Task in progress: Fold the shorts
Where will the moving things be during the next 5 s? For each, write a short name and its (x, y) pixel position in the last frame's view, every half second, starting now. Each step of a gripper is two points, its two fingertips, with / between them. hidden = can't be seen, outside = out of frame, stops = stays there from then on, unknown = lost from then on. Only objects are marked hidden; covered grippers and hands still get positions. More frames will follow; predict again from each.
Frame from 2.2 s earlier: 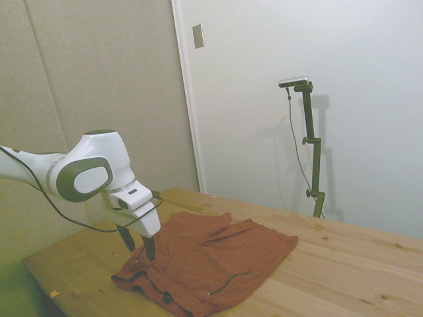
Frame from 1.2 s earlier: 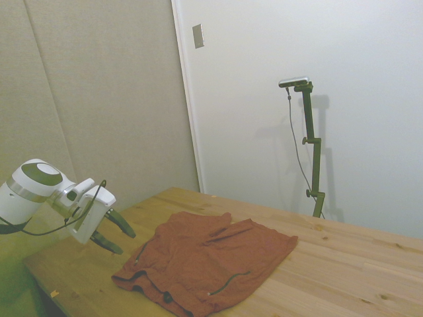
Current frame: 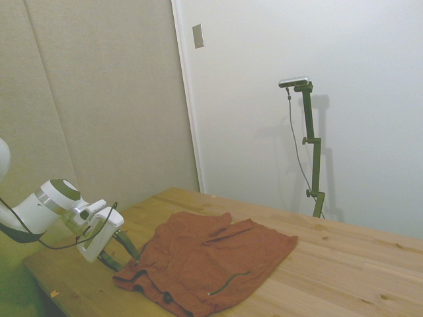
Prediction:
rust-orange shorts: (204, 260) (204, 260) (204, 260) (204, 260) (205, 259) (209, 260) (214, 261) (217, 263) (218, 265) stops
gripper: (136, 257)/(125, 271) (135, 259)/(124, 272) (131, 266)/(125, 274) (129, 271)/(128, 273) (133, 242)/(133, 242) (163, 235)/(163, 235) (176, 224)/(176, 224) (193, 238)/(193, 238) (214, 284)/(214, 284) (221, 299)/(221, 299) (225, 299)/(223, 297)

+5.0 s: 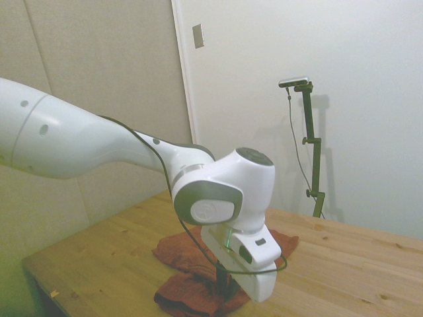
gripper: (225, 299)/(223, 297) (188, 241)/(177, 236) (169, 254)/(150, 263) (161, 227)/(148, 246) (164, 241)/(152, 260) (167, 241)/(155, 258) (167, 237)/(154, 254) (173, 237)/(161, 252) (177, 239)/(164, 254) (176, 246)/(169, 255) (173, 253)/(172, 254)

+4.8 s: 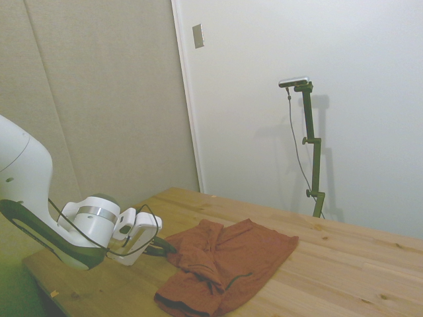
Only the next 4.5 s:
gripper: (174, 250)/(170, 255) (173, 253)/(173, 253) (181, 231)/(181, 231) (207, 206)/(207, 206) (238, 198)/(238, 198) (271, 212)/(271, 212) (301, 234)/(295, 232) (292, 228)/(275, 219) (195, 231)/(173, 217) (120, 253)/(104, 236)

